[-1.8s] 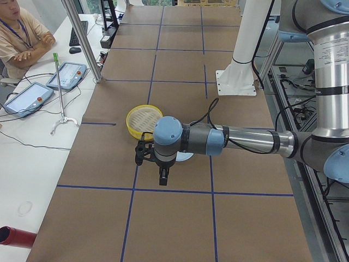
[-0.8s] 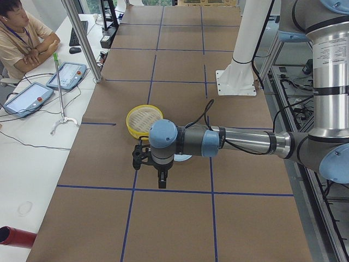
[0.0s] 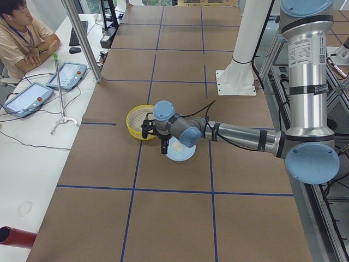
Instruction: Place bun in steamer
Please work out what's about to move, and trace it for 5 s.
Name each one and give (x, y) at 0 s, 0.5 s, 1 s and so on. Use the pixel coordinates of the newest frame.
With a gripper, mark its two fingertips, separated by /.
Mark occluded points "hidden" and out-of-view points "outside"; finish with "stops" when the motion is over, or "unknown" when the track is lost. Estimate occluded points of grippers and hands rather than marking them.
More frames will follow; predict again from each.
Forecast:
pale steamed bun: (178, 147) (178, 147) (178, 147) (178, 147) (178, 147) (178, 147) (178, 148) (178, 148) (177, 144) (175, 139) (165, 129)
robot's left gripper: (165, 153)/(166, 137) (174, 146)/(178, 134) (173, 144)/(179, 134) (173, 147)/(180, 137) (173, 151)/(180, 142) (173, 152)/(179, 144) (174, 152)/(179, 145) (174, 152)/(179, 146) (174, 151)/(178, 146) (174, 144)/(177, 140) (165, 134)/(167, 129)

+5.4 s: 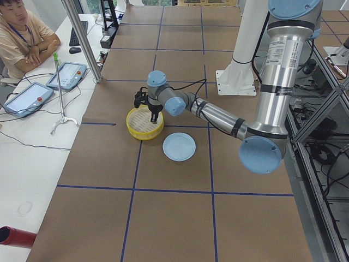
robot's left gripper: (154, 124)/(156, 120) (149, 121)/(149, 116) (151, 122)/(150, 118) (149, 122)/(148, 118) (149, 123)/(149, 119) (151, 124)/(150, 119) (148, 121)/(148, 110) (142, 128)/(145, 115) (146, 163)/(152, 146) (157, 187)/(160, 166) (162, 189)/(165, 168)

